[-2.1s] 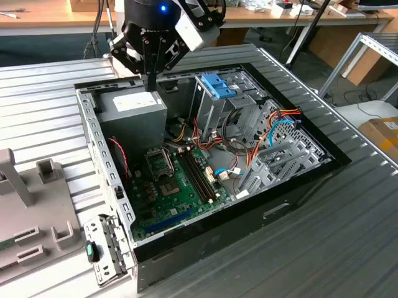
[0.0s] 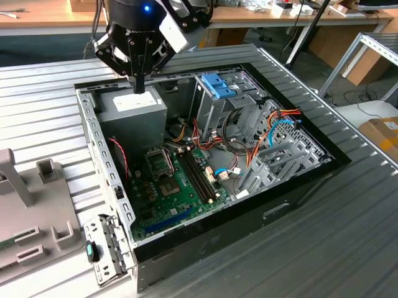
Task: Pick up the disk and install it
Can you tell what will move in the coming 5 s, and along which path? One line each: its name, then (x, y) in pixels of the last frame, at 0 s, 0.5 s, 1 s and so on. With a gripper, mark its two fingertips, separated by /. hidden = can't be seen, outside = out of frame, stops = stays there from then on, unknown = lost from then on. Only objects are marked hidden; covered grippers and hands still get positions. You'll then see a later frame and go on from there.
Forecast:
gripper: (141, 92)/(140, 92) (138, 93)/(138, 93) (136, 93)/(136, 93) (135, 93)/(134, 93) (134, 93)/(133, 93) (133, 93)/(133, 93) (133, 94)/(133, 94) (130, 94)/(130, 94) (127, 95)/(126, 95) (125, 95)/(125, 95) (122, 96)/(122, 96)

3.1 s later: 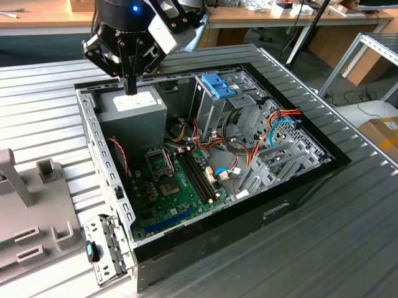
gripper: (133, 94)/(132, 94) (130, 94)/(129, 94) (126, 95)/(126, 95) (125, 95)/(125, 95) (122, 96)/(121, 96) (119, 96)/(118, 96) (115, 97)/(115, 97) (112, 97)/(111, 97) (111, 98)/(111, 98) stops

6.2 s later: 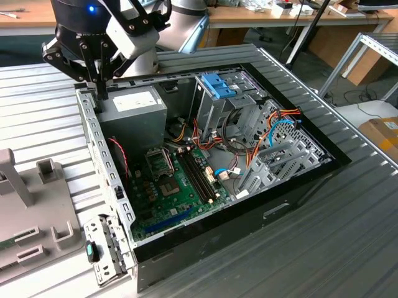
gripper: (104, 99)/(104, 99) (104, 99)/(103, 99) (100, 100)/(100, 100) (93, 101)/(92, 101) (89, 102)/(89, 102) (85, 102)/(85, 102) (81, 103)/(81, 103) (81, 103)/(81, 103) (81, 103)/(80, 103) (76, 104)/(76, 104) (70, 105)/(70, 105)

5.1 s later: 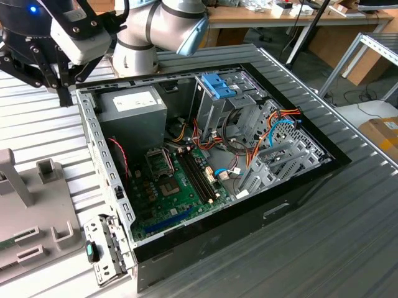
gripper: (69, 105)/(68, 105) (63, 106)/(63, 106) (56, 108)/(56, 108) (51, 109)/(50, 109) (44, 110)/(44, 110) (35, 112)/(34, 112) (17, 115)/(17, 115) (6, 117)/(5, 117) outside outside outside

